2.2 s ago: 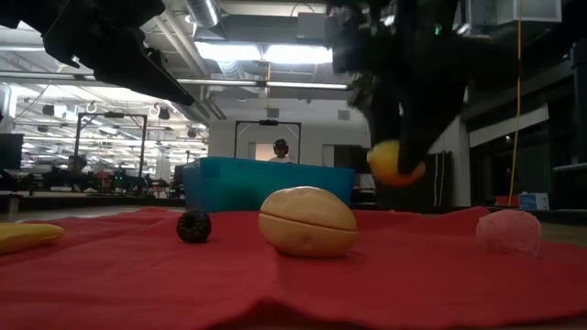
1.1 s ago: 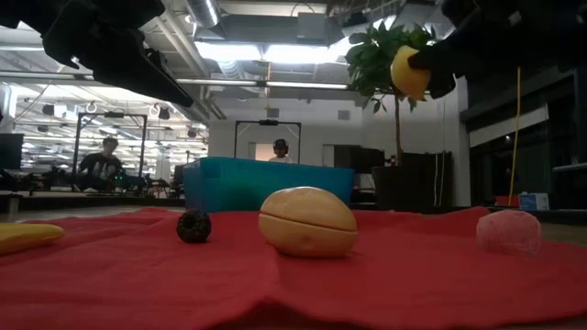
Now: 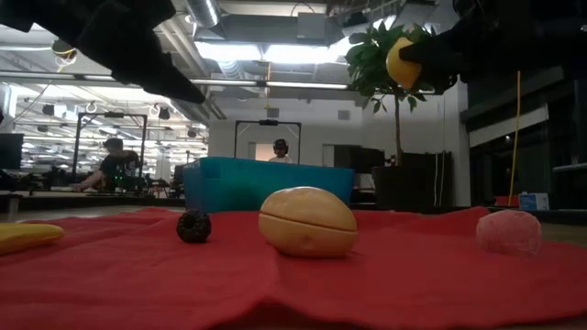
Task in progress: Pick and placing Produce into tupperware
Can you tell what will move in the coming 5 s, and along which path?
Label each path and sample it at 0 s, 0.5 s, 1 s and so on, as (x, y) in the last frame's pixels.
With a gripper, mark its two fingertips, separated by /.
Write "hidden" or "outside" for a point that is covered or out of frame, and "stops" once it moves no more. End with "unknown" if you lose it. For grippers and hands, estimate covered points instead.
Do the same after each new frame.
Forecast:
yellow lemon: (405, 63) (394, 86) (343, 101) (311, 128) (296, 156) hidden hidden hidden hidden hidden hidden
robot's left gripper: (204, 101)/(200, 98) (208, 107)/(208, 103) (194, 112)/(189, 108) (184, 108)/(175, 104) (177, 109)/(165, 106) (176, 112)/(163, 109) (176, 112)/(163, 109) (175, 111)/(162, 107) (174, 112)/(162, 107) (178, 113)/(165, 106) (173, 112)/(153, 105)
robot's right gripper: (402, 63)/(395, 73) (387, 87)/(389, 95) (336, 106)/(337, 110) (295, 132)/(296, 137) (292, 170)/(294, 170) (293, 186)/(295, 184) (297, 162)/(301, 164) (313, 127)/(315, 137) (332, 103)/(329, 116) stops

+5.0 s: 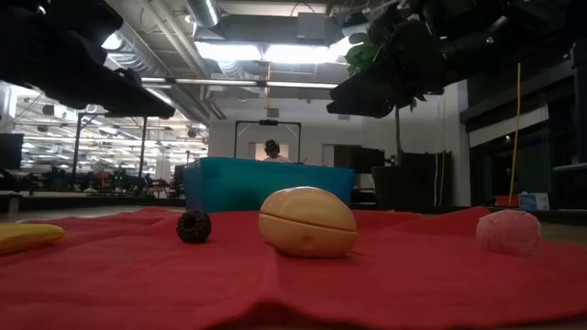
robot's left gripper: (173, 112)/(153, 105) (152, 74)/(127, 52) (96, 68)/(60, 21) outside outside (15, 152)/(19, 106) outside outside outside outside outside
robot's right gripper: (334, 105)/(330, 116) (338, 113)/(335, 128) (353, 79)/(343, 102) (434, 53)/(404, 86) (438, 53)/(407, 86) (439, 57)/(407, 89) (440, 62)/(409, 94) (440, 63)/(408, 94) (441, 63)/(409, 94) (443, 72)/(411, 101) (443, 72)/(411, 101)

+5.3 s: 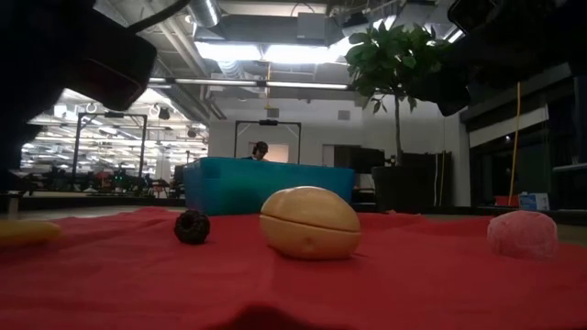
yellow toy banana: (26, 233) (31, 234) (63, 194) (113, 126) (163, 58) (206, 34) (233, 36) (222, 37) (239, 100) (230, 129) (218, 133)
robot's left gripper: outside (8, 254)/(8, 254) outside (149, 102)/(149, 101) (225, 32)/(226, 32) (204, 23)/(204, 23) (266, 24)/(266, 24) (233, 26)/(233, 26) (250, 110)/(250, 110) (232, 152)/(232, 152) (221, 138)/(221, 138)
robot's right gripper: (443, 72)/(411, 101) (442, 83)/(410, 111) (434, 101)/(403, 125) (429, 87)/(398, 111) (432, 62)/(397, 91) (496, 9)/(440, 48) outside/(485, 33) outside/(487, 36) (522, 8)/(456, 50) (452, 43)/(417, 70) (430, 53)/(405, 77)

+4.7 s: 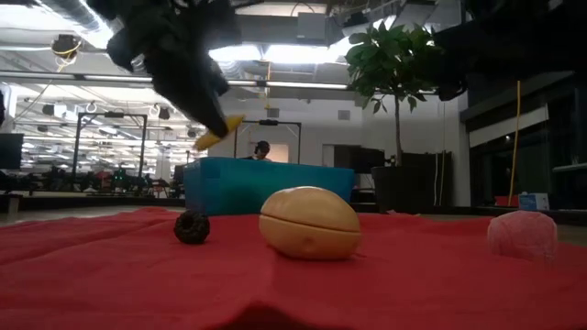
yellow toy banana: (219, 132) (217, 133) (220, 157) hidden hidden hidden hidden hidden hidden hidden hidden
robot's left gripper: (225, 137)/(224, 137) (223, 137)/(222, 137) (221, 169)/(221, 169) (243, 162)/(236, 163) (267, 97)/(260, 92) (232, 85)/(227, 81) (204, 85)/(201, 82) (202, 101)/(200, 100) (180, 106)/(179, 106) (174, 99)/(172, 99) (175, 100)/(171, 98)
robot's right gripper: (438, 51)/(409, 75) (429, 51)/(404, 75) (429, 51)/(404, 75) (430, 52)/(405, 76) (430, 51)/(405, 75) (433, 45)/(408, 79) (445, 47)/(414, 81) (487, 42)/(439, 85) (545, 169)/(464, 182) outside/(502, 239) (584, 247)/(493, 239)

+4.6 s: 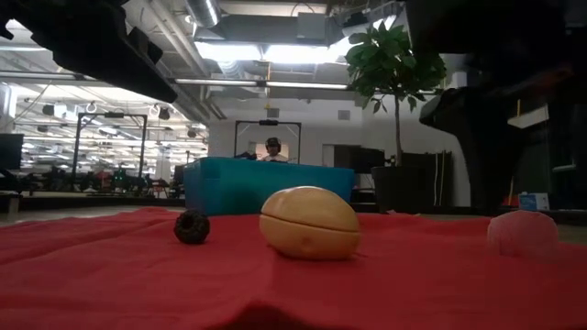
pink toy fruit: (522, 235) (522, 235) (522, 235) (522, 235) (521, 234) (503, 204) (467, 130) (454, 89) (445, 61) (433, 67) (421, 73)
robot's left gripper: (174, 99)/(172, 98) (175, 100)/(170, 98) (175, 100)/(171, 99) (174, 100)/(172, 99) (174, 100)/(173, 99) (175, 100)/(171, 99) (176, 100)/(170, 98) (175, 100)/(172, 99) (186, 105)/(186, 105) (197, 110)/(196, 110) (197, 111)/(195, 110)
robot's right gripper: outside/(493, 237) (579, 252)/(495, 243) (576, 292)/(505, 274) (562, 288)/(514, 276) (547, 285)/(522, 279) (533, 268)/(512, 264) (471, 144)/(460, 145) (464, 117)/(457, 119) (447, 69)/(441, 73) (444, 48)/(438, 53) (415, 78)/(414, 81)

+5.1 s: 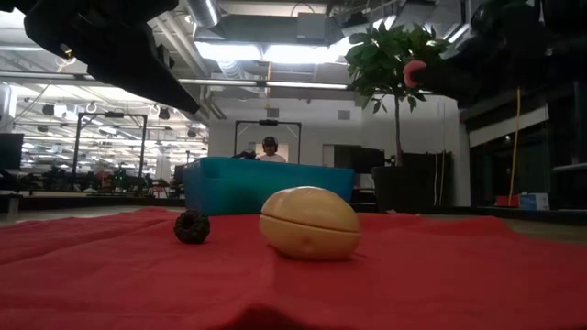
pink toy fruit: (418, 74) (396, 85) (357, 93) (329, 110) (313, 134) (326, 163) hidden hidden hidden hidden hidden
robot's left gripper: (197, 111)/(195, 110) (196, 110)/(196, 110) (197, 111)/(195, 110) (192, 122)/(189, 121) (189, 126)/(187, 125) (189, 125)/(188, 125) (189, 125)/(188, 125) (187, 124)/(184, 123) (168, 94)/(161, 91) (166, 85)/(156, 80) (180, 74)/(153, 52)
robot's right gripper: (414, 85)/(413, 88) (403, 87)/(402, 89) (349, 106)/(350, 107) (337, 128)/(335, 128) (318, 148)/(316, 149) (336, 183)/(334, 183) (329, 179)/(324, 180) (320, 145)/(317, 149) (336, 96)/(328, 108) (394, 98)/(377, 114) (406, 55)/(384, 74)

